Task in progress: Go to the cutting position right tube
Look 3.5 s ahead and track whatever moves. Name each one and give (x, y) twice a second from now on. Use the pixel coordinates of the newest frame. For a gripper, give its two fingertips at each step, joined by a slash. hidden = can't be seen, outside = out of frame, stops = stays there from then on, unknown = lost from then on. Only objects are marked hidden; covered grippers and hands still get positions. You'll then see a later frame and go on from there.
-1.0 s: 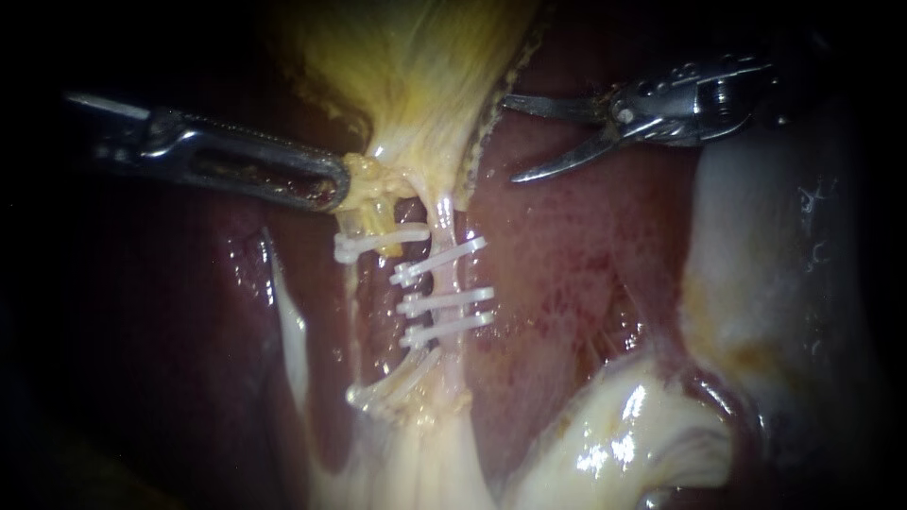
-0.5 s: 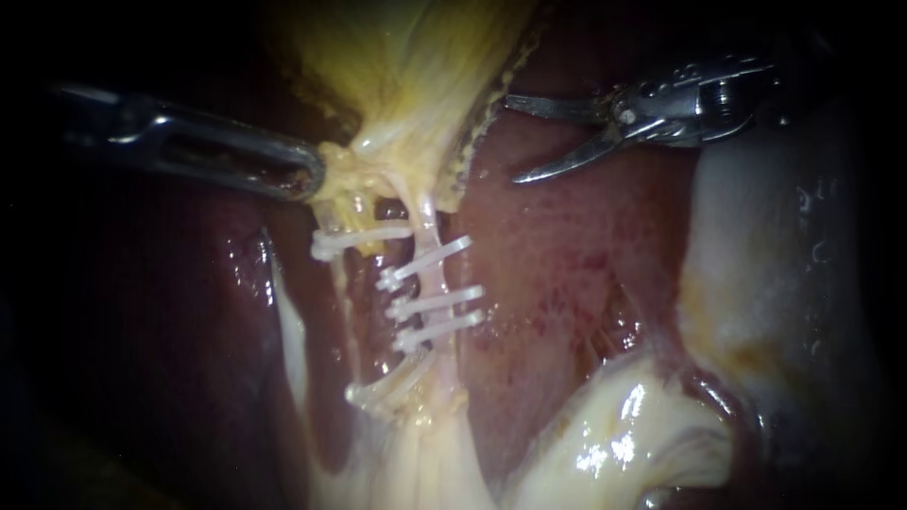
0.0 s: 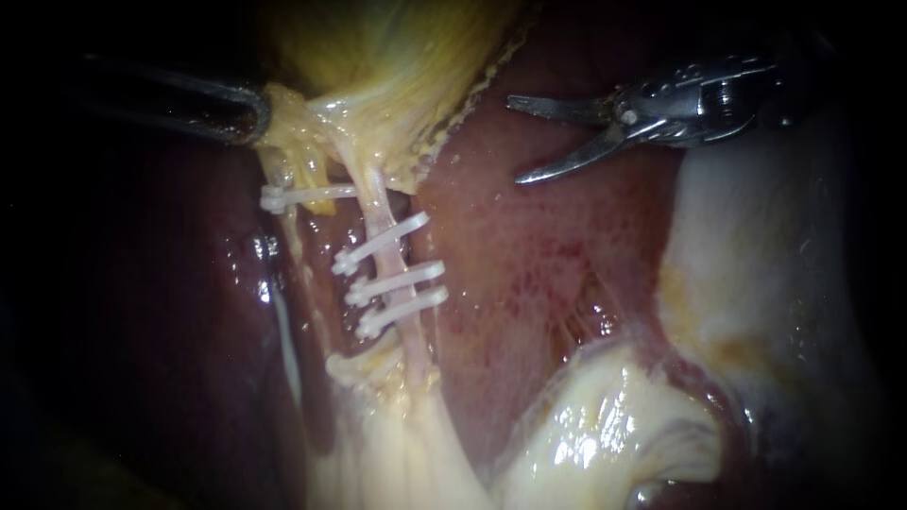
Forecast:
pale pink tube with three white clips: (394, 272) (395, 274) (397, 276) (398, 277) (397, 278) (396, 278) (382, 286) (368, 295)
right gripper: (507, 101)/(516, 181) (486, 121)/(491, 200) (453, 191)/(456, 261) (424, 228)/(427, 286) (389, 242)/(388, 286) (352, 250)/(347, 281) (334, 271)/(339, 307) (325, 289)/(340, 333)

